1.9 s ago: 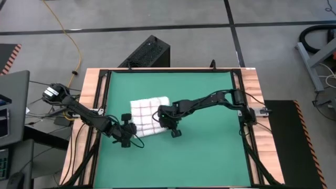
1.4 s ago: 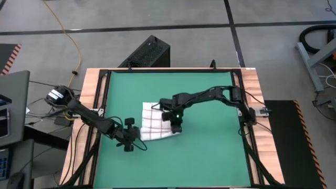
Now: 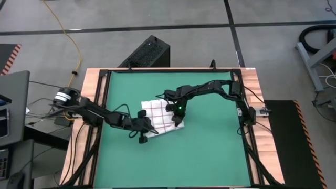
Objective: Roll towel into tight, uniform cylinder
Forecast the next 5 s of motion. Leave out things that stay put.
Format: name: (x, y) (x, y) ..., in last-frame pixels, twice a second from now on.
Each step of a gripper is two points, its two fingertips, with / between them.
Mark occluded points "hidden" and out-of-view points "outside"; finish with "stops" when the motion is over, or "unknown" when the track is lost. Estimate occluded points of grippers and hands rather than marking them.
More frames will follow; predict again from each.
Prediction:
white checkered towel: (162, 118) (163, 122) (163, 123) (162, 125) (162, 124) (162, 123) (162, 122) (162, 122) (160, 121) (161, 120) (163, 120)
robot's left gripper: (154, 128)/(154, 128) (153, 140)/(153, 140) (153, 140)/(153, 140) (150, 144)/(150, 144) (150, 136)/(150, 136) (153, 141)/(153, 141) (154, 134)/(154, 134) (151, 133)/(151, 133) (147, 135)/(147, 135) stops
robot's right gripper: (176, 126)/(176, 126) (175, 123)/(175, 123) (181, 127)/(181, 126) (180, 126)/(180, 126) (179, 125)/(179, 125) (178, 125)/(178, 125) (177, 125)/(177, 125) (177, 125)/(177, 125) (175, 119)/(176, 117) (181, 112)/(180, 109) (189, 126)/(183, 121)

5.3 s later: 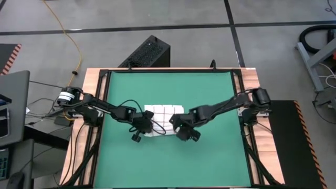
white checkered towel: (164, 120) (164, 120) (164, 120) (164, 120) (164, 122) (165, 124) (168, 128) (169, 130) stops
robot's left gripper: (148, 131)/(148, 131) (148, 131)/(148, 131) (148, 131)/(148, 131) (148, 131)/(148, 131) (148, 131)/(148, 131) (149, 132)/(149, 132) (152, 136)/(152, 136) (161, 132)/(161, 132) (157, 132)/(157, 132) (158, 131)/(158, 131) (156, 138)/(156, 138)
robot's right gripper: (182, 137)/(174, 131) (182, 132)/(176, 125) (181, 132)/(174, 125) (183, 133)/(177, 125) (185, 130)/(181, 122) (183, 126)/(183, 124) (188, 143)/(188, 142) (190, 145)/(190, 144) stops

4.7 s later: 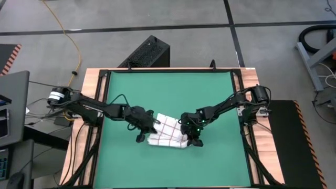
white checkered towel: (169, 132) (169, 132) (170, 133) (170, 134) (171, 135) (171, 135) (171, 135) (172, 132) (174, 129) (175, 127) (174, 125)
robot's left gripper: (158, 133)/(158, 133) (156, 138)/(156, 138) (156, 142)/(156, 142) (160, 124)/(160, 124) (168, 128)/(168, 128) (164, 129)/(164, 129) (161, 131)/(161, 131) (159, 133)/(159, 133) (159, 134)/(159, 134) (159, 133)/(159, 133) (154, 121)/(154, 121)
robot's right gripper: (191, 146)/(190, 145) (190, 146)/(190, 145) (192, 148)/(191, 147) (192, 148)/(191, 147) (192, 149)/(192, 148) (189, 148)/(189, 147) (191, 148)/(191, 147) (192, 138)/(193, 138) (194, 134)/(194, 133) (194, 129)/(195, 128) (193, 130)/(193, 129)

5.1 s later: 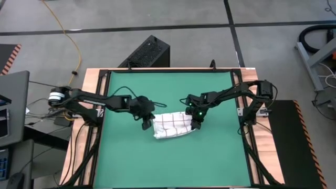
robot's left gripper: (155, 118)/(155, 118) (162, 133)/(162, 133) (163, 139)/(163, 139) (160, 138)/(160, 138) (162, 131)/(162, 131) (156, 131)/(156, 131) (159, 120)/(159, 120) (156, 126)/(156, 126) (155, 130)/(155, 130) (154, 132)/(154, 132) (158, 134)/(158, 134)
robot's right gripper: (193, 130)/(193, 129) (192, 130)/(192, 129) (191, 130)/(191, 129) (191, 130)/(191, 129) (191, 130)/(191, 129) (191, 130)/(191, 129) (191, 130)/(191, 129) (191, 130)/(191, 129) (187, 127)/(187, 127) (189, 124)/(190, 124) (191, 124)/(192, 124)

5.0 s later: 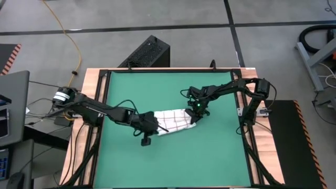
white checkered towel: (174, 121) (175, 121) (175, 120) (175, 120) (175, 119) (176, 117) stops
robot's left gripper: (158, 134)/(158, 134) (164, 130)/(164, 130) (163, 123)/(163, 123) (165, 129)/(165, 129) (165, 123)/(165, 123) (162, 120)/(162, 120) stops
robot's right gripper: (191, 124)/(192, 124) (191, 123)/(192, 123) (191, 123)/(192, 123) (191, 123)/(192, 123) (191, 124)/(192, 124) (191, 125)/(193, 124) (195, 118)/(197, 116) (193, 119)/(193, 115) (188, 122)/(188, 117) (192, 124)/(192, 120) (190, 118)/(190, 114)

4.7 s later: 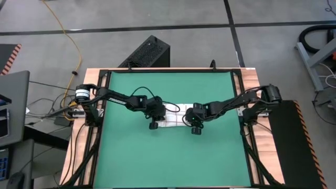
white checkered towel: (177, 115) (177, 115) (177, 115) (177, 115) (176, 118) (177, 125) (178, 125) (178, 124) (178, 123) (179, 121) (180, 118)
robot's left gripper: (160, 121)/(160, 121) (160, 121)/(160, 121) (160, 121)/(160, 121) (161, 121)/(161, 121) (160, 127)/(160, 127) (159, 134)/(159, 134) (156, 139)/(156, 139) (161, 131)/(161, 131) (162, 138)/(162, 138) (166, 128)/(166, 128) (167, 117)/(167, 117)
robot's right gripper: (192, 123)/(193, 120) (192, 123)/(190, 118) (194, 127)/(190, 118) (193, 121)/(192, 115) (194, 125)/(193, 124) (194, 125)/(194, 124) (196, 130)/(197, 129) (195, 129)/(195, 128) stops

